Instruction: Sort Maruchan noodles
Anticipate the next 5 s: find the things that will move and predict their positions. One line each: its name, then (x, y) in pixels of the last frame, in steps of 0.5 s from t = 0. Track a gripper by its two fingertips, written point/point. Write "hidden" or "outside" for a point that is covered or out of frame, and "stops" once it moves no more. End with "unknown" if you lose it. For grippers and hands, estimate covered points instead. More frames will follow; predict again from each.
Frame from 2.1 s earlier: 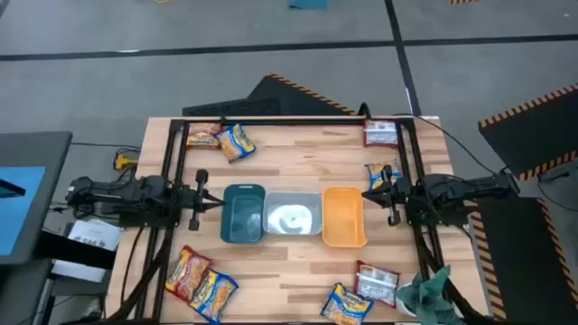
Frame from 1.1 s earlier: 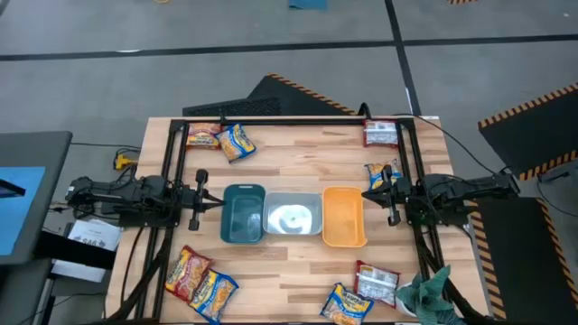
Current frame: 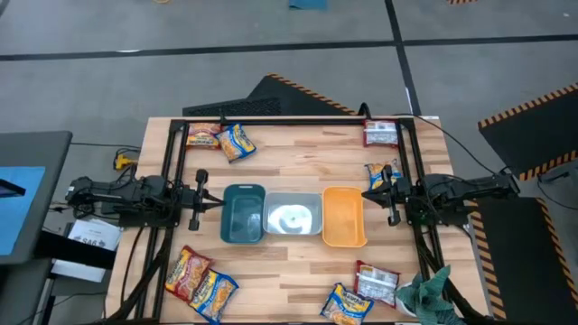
red noodle packet: (381, 134) (381, 134) (381, 134) (381, 134) (381, 134) (381, 134) (380, 134) (371, 136) (346, 154) (335, 199) (341, 218)
robot's right gripper: (362, 196)/(362, 194) (362, 196)/(362, 194) (380, 174)/(379, 172) (369, 140)/(374, 137) (370, 140)/(382, 138) (369, 139)/(380, 138) (374, 141)/(377, 140) (367, 139)/(367, 139) (349, 151)/(349, 151) (350, 205)/(350, 205) (346, 210)/(348, 206)

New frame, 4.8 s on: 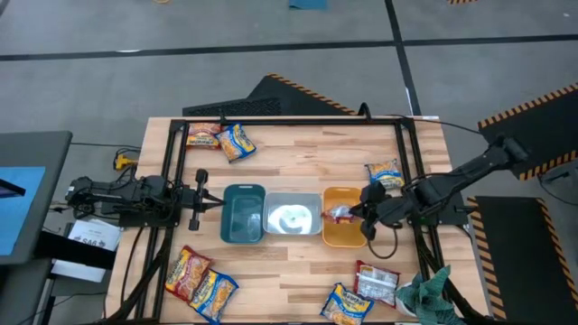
red noodle packet: (204, 135) (204, 135) (204, 135) (204, 135) (204, 135) (204, 135) (204, 135) (207, 140) (205, 151) (204, 158) (204, 158)
robot's left gripper: (227, 204)/(227, 204) (227, 204)/(227, 204) (227, 204)/(227, 204) (224, 186)/(224, 186) (216, 138)/(223, 144) (204, 144)/(212, 148) (209, 144)/(217, 148) (211, 147)/(211, 147) (204, 138)/(204, 138) (208, 148)/(209, 148) (207, 151)/(215, 157)
robot's right gripper: (348, 212)/(349, 210) (340, 199)/(345, 189) (339, 170)/(348, 158) (330, 172)/(337, 160) stops

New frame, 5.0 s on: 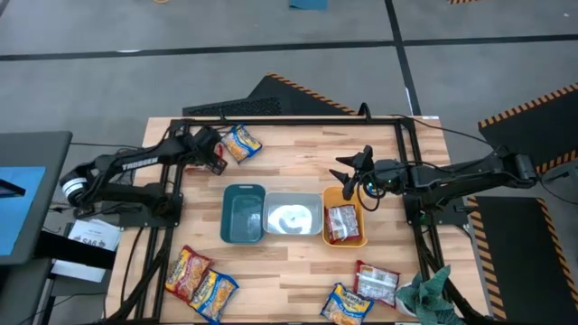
red noodle packet: (204, 158) (207, 153) (208, 153) (209, 146) (254, 153) (303, 195) (336, 210) (344, 217) stops
robot's left gripper: (207, 151)/(215, 157) (208, 154)/(217, 159) (210, 155)/(210, 155) (208, 144)/(208, 144) (256, 158)/(256, 158) (299, 199)/(299, 199) (336, 217)/(336, 217) (341, 206)/(341, 209) (332, 196)/(331, 206) (277, 181)/(276, 191) (238, 168)/(239, 177)
robot's right gripper: (329, 170)/(336, 159) (330, 171)/(336, 160) (330, 171)/(336, 160) (330, 171)/(336, 160) (328, 165)/(334, 154) (330, 161)/(337, 149) (335, 161)/(342, 148) (335, 161)/(342, 148) (335, 163)/(342, 151) (336, 166)/(342, 154) (335, 168)/(340, 157)

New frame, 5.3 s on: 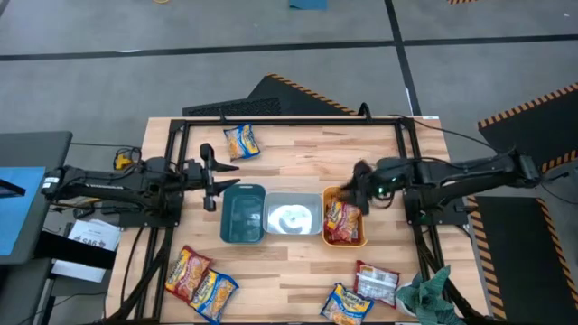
red noodle packet: (377, 283) (377, 283) (377, 283) (378, 286) (377, 286) (368, 278) (352, 251) (334, 210) (336, 204) (338, 199) (337, 199)
clear plastic bin: (293, 213) (293, 213) (293, 213) (293, 213) (289, 212) (280, 210) stops
dark green plastic bin: (243, 214) (243, 214) (243, 214) (243, 214) (240, 213) (230, 210) stops
robot's right gripper: (335, 203)/(336, 193) (362, 262)/(366, 250) (372, 279)/(376, 265) (374, 285)/(378, 271) (372, 274)/(372, 273) (361, 272)/(361, 271) (352, 242)/(352, 242) (342, 180)/(342, 179) (347, 173)/(347, 173) (342, 184)/(343, 183) (340, 193)/(341, 191)

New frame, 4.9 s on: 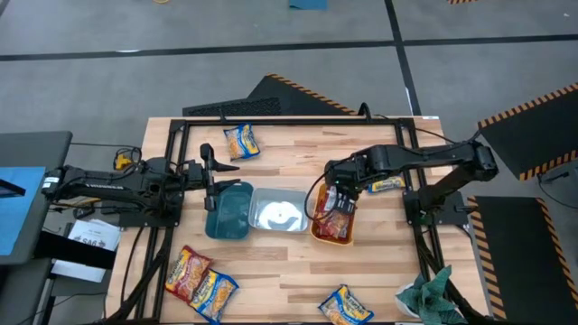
robot's left gripper: (239, 168)/(240, 178) (239, 168)/(240, 178) (240, 169)/(241, 179) (241, 182)/(239, 192) (218, 245)/(215, 254) (195, 256)/(197, 265) (195, 257)/(197, 265) (192, 260)/(194, 269) (197, 263)/(198, 272) (197, 262)/(197, 263) (197, 249)/(197, 249)
robot's right gripper: (341, 192)/(341, 192) (340, 198)/(342, 192) (350, 213)/(352, 204) (353, 224)/(355, 216) (331, 208)/(332, 200) (328, 208)/(330, 200) (323, 200)/(324, 191) (323, 197)/(324, 188) stops

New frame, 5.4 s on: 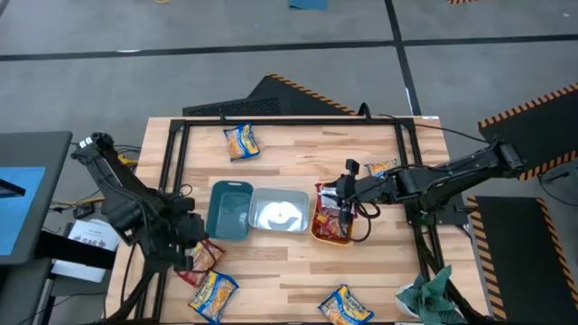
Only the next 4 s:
red noodle packet: (200, 262) (201, 262) (199, 258) (198, 254) (200, 250) (241, 227) (286, 213) (316, 212) (340, 211)
robot's left gripper: (209, 238)/(209, 238) (205, 252)/(206, 257) (201, 256)/(204, 269) (198, 253)/(201, 265) (192, 261)/(192, 261) (240, 221)/(240, 221) (304, 214)/(304, 214) (340, 224)/(340, 224) (341, 214)/(340, 214)
robot's right gripper: (323, 195)/(324, 186) (324, 195)/(325, 186) (324, 195)/(325, 186) (324, 195)/(325, 186) (324, 195)/(325, 186) (320, 191)/(321, 182) (336, 173)/(339, 164) stops

